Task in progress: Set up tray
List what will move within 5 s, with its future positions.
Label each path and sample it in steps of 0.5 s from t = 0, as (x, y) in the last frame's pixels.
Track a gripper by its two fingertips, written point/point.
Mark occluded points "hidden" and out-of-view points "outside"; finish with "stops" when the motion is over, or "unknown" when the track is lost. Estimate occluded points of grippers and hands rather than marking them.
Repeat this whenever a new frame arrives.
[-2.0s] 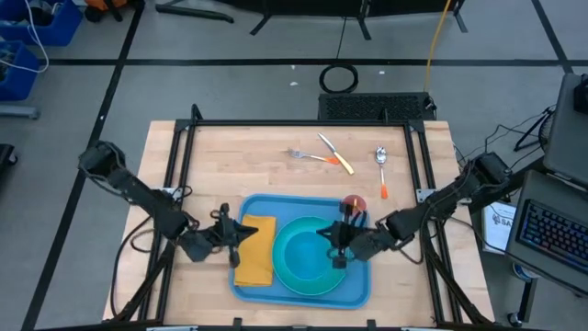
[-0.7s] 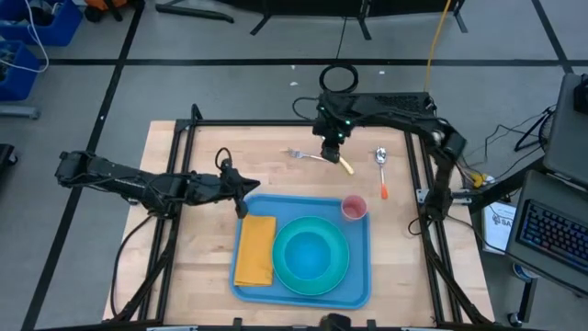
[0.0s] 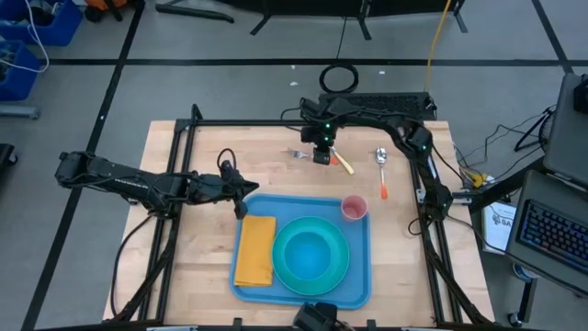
fork with orange handle: (313, 156) (313, 156) (313, 156) (312, 155) (311, 154) (311, 153) (311, 152) (311, 151) (310, 150) (307, 152) (297, 157)
robot's right gripper: (317, 159)/(318, 154) (315, 159)/(316, 154) (316, 162)/(316, 157) (314, 161)/(315, 156) (313, 158)/(314, 153) (312, 156)/(312, 151) (311, 154)/(311, 148) (313, 154)/(314, 149) (315, 155)/(315, 155) (312, 156)/(312, 156) (304, 159)/(304, 158)

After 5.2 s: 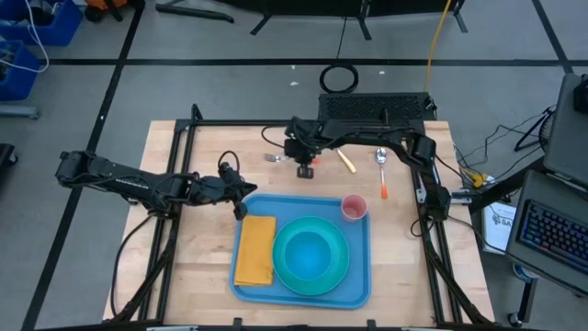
fork with orange handle: (292, 159) (291, 173) (289, 187) (296, 203) (308, 200) (319, 194) (326, 187) (328, 184) stops
robot's left gripper: (257, 186)/(257, 187) (257, 189)/(257, 190) (257, 208)/(258, 209) (256, 204)/(256, 205) (270, 209)/(270, 210) (286, 207)/(291, 216) (297, 211)/(303, 217) (306, 210)/(311, 215) (301, 204)/(307, 209) (301, 209)/(307, 214) (303, 207)/(305, 209)
robot's right gripper: (295, 160)/(295, 160) (273, 164)/(273, 164) (278, 185)/(278, 185) (292, 209)/(292, 209) (303, 208)/(303, 208) (316, 200)/(316, 200) (325, 191)/(325, 191) (323, 190)/(323, 190) (321, 191)/(321, 191) (319, 187)/(319, 187) (318, 187)/(318, 187)

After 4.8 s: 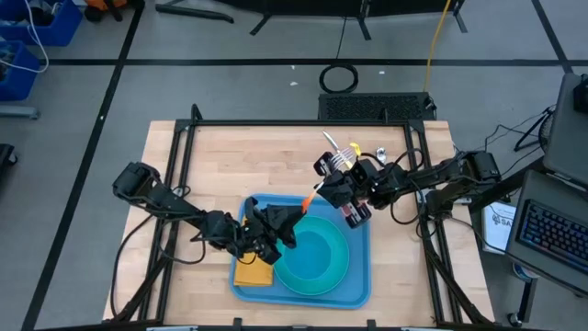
fork with orange handle: (325, 182) (325, 181) (322, 179) (317, 181) (312, 183) (306, 184) (298, 181) (268, 230) (257, 239) stops
robot's left gripper: (303, 207)/(306, 210) (303, 206)/(305, 208) (297, 204)/(299, 205) (291, 203)/(291, 203) (281, 207)/(281, 207) (280, 207)/(280, 207) (279, 203)/(279, 203) (277, 199)/(277, 199) (278, 200)/(278, 200) (269, 185)/(269, 186) (251, 208)/(252, 209)
robot's right gripper: (318, 187)/(318, 187) (317, 188)/(317, 188) (314, 189)/(314, 189) (307, 193)/(307, 192) (301, 193)/(301, 192) (296, 199)/(294, 195) (293, 199)/(290, 194) (289, 200)/(287, 195) (289, 209)/(287, 204) (291, 224)/(289, 221) (297, 219)/(295, 215)

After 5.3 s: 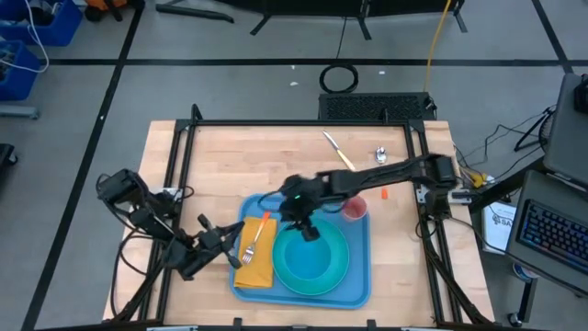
robot's left gripper: (243, 222)/(244, 223) (238, 234)/(239, 235) (237, 235)/(238, 237) (237, 236)/(238, 238) (236, 238)/(237, 240) (236, 239)/(236, 240) (258, 262)/(258, 263) (261, 256)/(261, 257) (242, 250)/(243, 251) (240, 246)/(246, 252) (240, 249)/(247, 255)
robot's right gripper: (285, 231)/(281, 224) (265, 242)/(260, 235) (258, 246)/(253, 241) (257, 244)/(253, 239) (256, 240)/(253, 234) (263, 254)/(259, 247) (293, 252)/(290, 245) (309, 262)/(306, 255) stops

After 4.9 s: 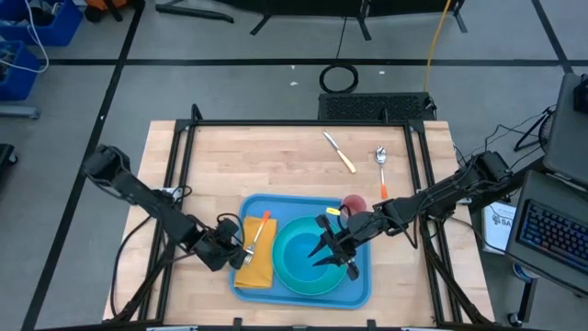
fork with orange handle: (256, 237) (256, 237) (257, 237) (256, 236) (255, 235) (259, 235) (262, 235) (266, 236) (268, 236) (273, 229) (276, 231)
robot's left gripper: (240, 248)/(247, 254) (243, 250)/(250, 255) (245, 253)/(252, 259) (247, 254)/(253, 259) (250, 258)/(251, 258) (253, 260)/(253, 261) (255, 259)/(255, 259) (258, 251)/(258, 252) (257, 231)/(257, 231) (256, 211)/(256, 211) (255, 208)/(255, 208)
robot's right gripper: (312, 265)/(308, 259) (312, 266)/(308, 259) (312, 266)/(308, 259) (312, 266)/(308, 259) (312, 266)/(308, 259) (312, 266)/(308, 259) (311, 266)/(308, 259) (319, 282)/(313, 275) (319, 283)/(314, 277) (314, 276)/(311, 273) (305, 259)/(305, 257)

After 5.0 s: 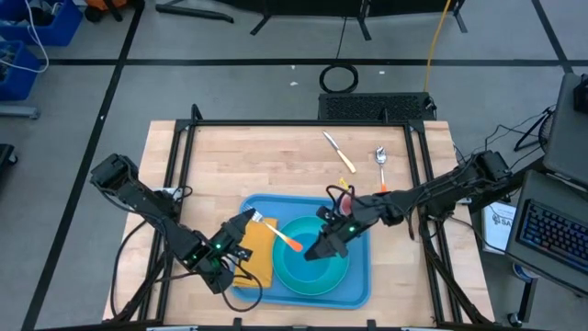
robot's left gripper: (255, 208)/(255, 208) (256, 208)/(256, 208) (258, 206)/(258, 206) (260, 206)/(260, 206) (259, 205)/(259, 205) (263, 203)/(263, 203) (259, 190)/(261, 195) (257, 185)/(259, 191) (258, 185)/(259, 190) (261, 184)/(257, 186) (262, 181)/(262, 186)
robot's right gripper: (305, 259)/(305, 257) (301, 250)/(301, 249) (300, 246)/(301, 246) (299, 247)/(299, 246) (299, 247)/(299, 247) (303, 249)/(303, 249) stops

